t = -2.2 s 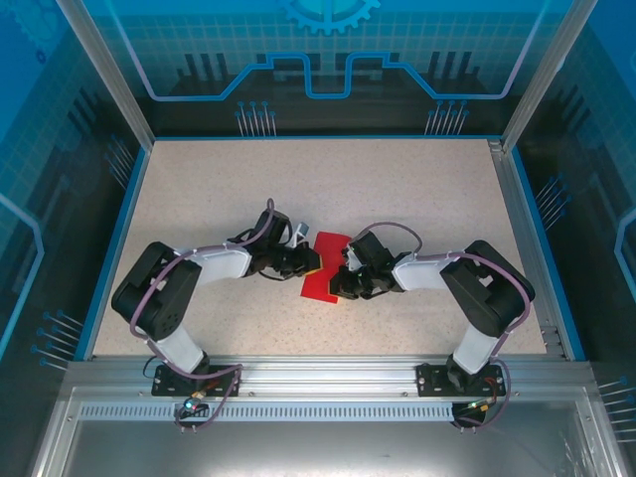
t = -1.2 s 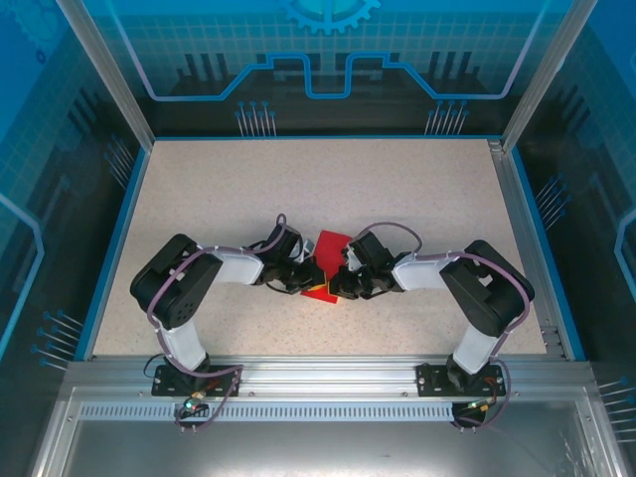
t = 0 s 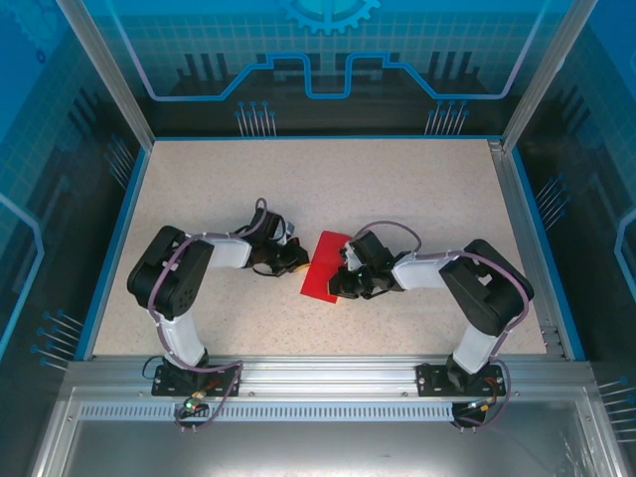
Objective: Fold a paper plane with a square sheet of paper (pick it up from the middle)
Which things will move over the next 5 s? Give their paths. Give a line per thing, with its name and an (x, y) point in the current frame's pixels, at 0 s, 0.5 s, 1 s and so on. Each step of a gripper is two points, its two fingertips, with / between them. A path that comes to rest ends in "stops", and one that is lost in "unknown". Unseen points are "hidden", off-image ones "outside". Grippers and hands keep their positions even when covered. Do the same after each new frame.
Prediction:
red folded paper: (328, 266) (328, 266) (328, 266) (326, 264) (326, 263) (326, 263) (325, 263) (324, 262) (323, 262) (325, 256) (355, 250)
robot's left gripper: (308, 263)/(308, 263) (317, 262)/(317, 262) (318, 269)/(319, 268) (317, 267)/(317, 267) (315, 267)/(316, 267) (315, 267)/(315, 267) (315, 267)/(315, 267) (314, 267)/(314, 267) (314, 266)/(315, 265) (304, 253)/(308, 250) (271, 245)/(280, 240)
robot's right gripper: (330, 293)/(331, 293) (330, 293)/(331, 293) (330, 293)/(332, 293) (342, 285)/(349, 288) (338, 276)/(345, 280) (337, 276)/(344, 280) (334, 274)/(340, 277) (331, 268)/(337, 272) (328, 269)/(334, 272) (333, 265)/(334, 265) (370, 235)/(372, 235)

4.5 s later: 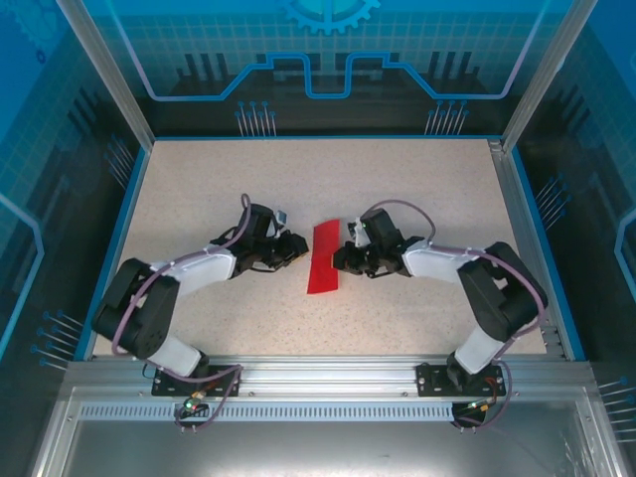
red folded paper: (325, 256) (355, 250) (354, 255) (340, 262) stops
robot's left gripper: (304, 253)/(308, 250) (270, 245)/(279, 240) (245, 252)/(256, 246) (262, 257)/(275, 251) (314, 255)/(323, 251) (326, 250)/(333, 246) (325, 254)/(331, 252) stops
robot's right gripper: (333, 264)/(334, 265) (371, 235)/(373, 234) (348, 264)/(353, 261) (332, 261)/(339, 261) (338, 277)/(342, 278) (336, 279)/(341, 281) (356, 284)/(364, 287) (354, 285)/(362, 288) (345, 276)/(354, 280) (335, 291)/(346, 296) (330, 291)/(341, 297)

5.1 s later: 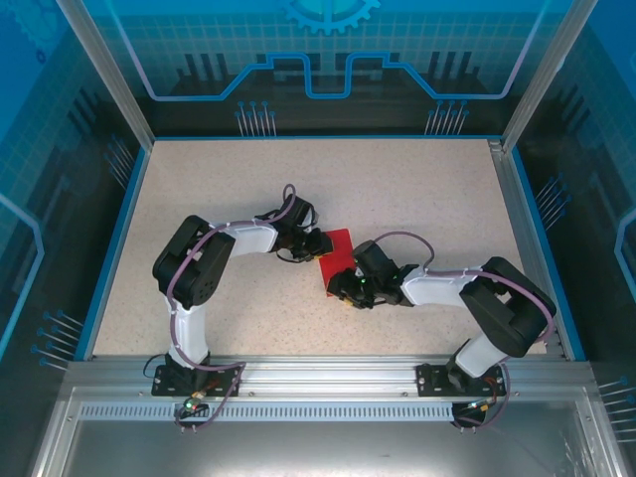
robot's left gripper: (324, 254)/(330, 252) (324, 254)/(330, 252) (324, 254)/(330, 251) (323, 254)/(330, 251) (320, 255)/(328, 252) (315, 253)/(328, 251) (326, 280)/(342, 288) (335, 288)/(351, 303) (334, 282)/(349, 297) (339, 282)/(342, 285) (337, 280)/(337, 280)
robot's right gripper: (330, 290)/(341, 296) (335, 279)/(348, 287) (347, 260)/(360, 268) (341, 263)/(352, 270) (347, 269)/(350, 271) (344, 268)/(345, 269) (342, 269)/(346, 273) (342, 270)/(344, 272) (341, 267)/(343, 270) (341, 268)/(343, 270) (346, 265)/(352, 271)

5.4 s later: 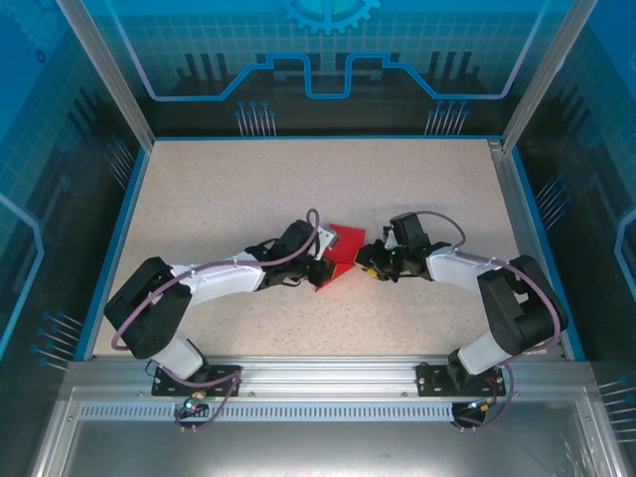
robot's right gripper: (356, 262)/(364, 268) (360, 248)/(368, 253) (344, 243)/(347, 244) stops

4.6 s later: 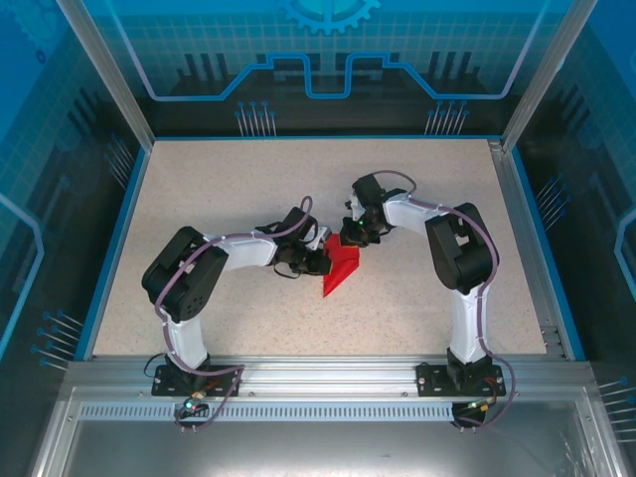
robot's right gripper: (343, 245)/(346, 246) (343, 245)/(346, 245) (353, 243)/(355, 244) (326, 285)/(326, 285) (321, 287)/(321, 287) (322, 290)/(322, 290) (322, 289)/(322, 289) (323, 294)/(323, 294) (320, 293)/(320, 293) (325, 290)/(325, 290) (330, 281)/(330, 281)

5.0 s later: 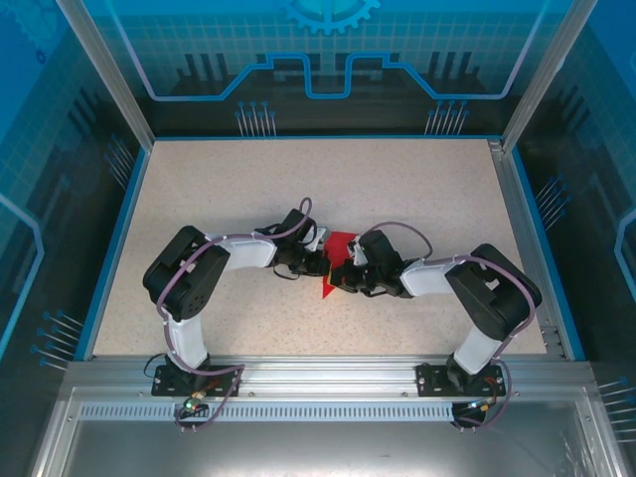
robot's right gripper: (330, 281)/(330, 281) (331, 284)/(331, 284) (338, 274)/(338, 274) (342, 277)/(342, 277) (344, 273)/(344, 273) (348, 262)/(348, 262) (350, 266)/(350, 266) (351, 258)/(351, 258) (354, 262)/(354, 262) (355, 258)/(355, 258) (356, 257)/(356, 257)

